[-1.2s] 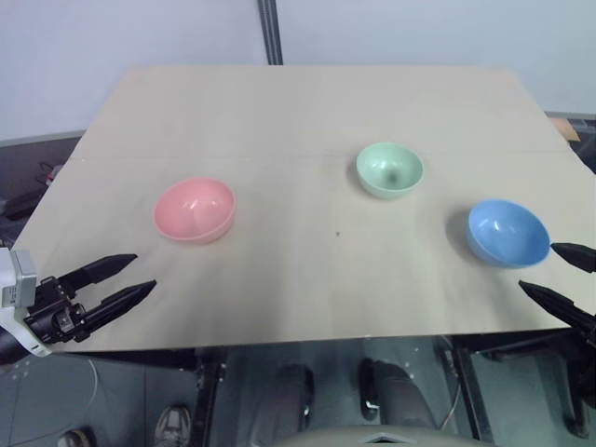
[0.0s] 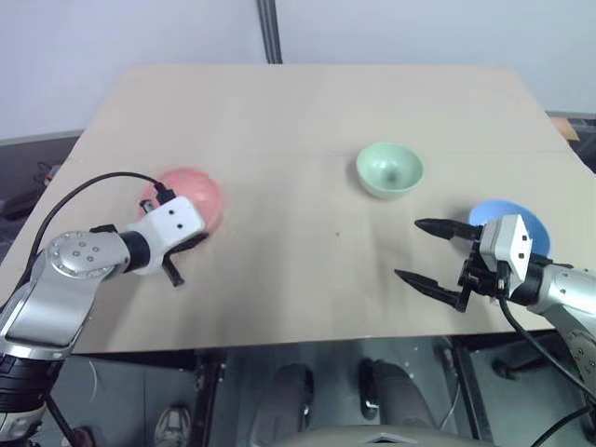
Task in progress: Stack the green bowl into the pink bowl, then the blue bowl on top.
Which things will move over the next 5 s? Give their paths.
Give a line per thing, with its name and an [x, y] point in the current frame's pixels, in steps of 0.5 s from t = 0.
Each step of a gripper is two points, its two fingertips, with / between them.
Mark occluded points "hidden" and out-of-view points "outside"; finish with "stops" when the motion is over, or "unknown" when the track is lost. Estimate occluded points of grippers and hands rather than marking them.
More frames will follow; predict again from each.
pink bowl: [183, 201] [234, 211] [289, 219] [322, 224] stops
green bowl: [388, 170] [388, 170] [388, 170] [387, 170] [389, 166] [368, 171] [326, 204] [325, 211] stops
blue bowl: [508, 234] [508, 234] [508, 234] [508, 234] [508, 234] [508, 234] [508, 234] [508, 234] [502, 227] [410, 216] [321, 205]
left gripper: [194, 213]/[209, 235] [236, 204]/[248, 233] [279, 187]/[287, 231] [291, 180]/[300, 232] [264, 191]/[278, 243] [254, 201]/[268, 253] [260, 200]/[274, 252] [283, 193]/[289, 247] [296, 192]/[296, 246] [274, 196]/[282, 244] [251, 204]/[268, 245]
right gripper: [414, 223]/[394, 270] [421, 212]/[397, 256] [427, 197]/[400, 237] [414, 178]/[392, 216] [391, 171]/[378, 199] [365, 194]/[358, 207] [336, 190]/[333, 226] [441, 200]/[414, 226] [469, 218]/[451, 229] [393, 209]/[382, 231] [319, 187]/[311, 222]

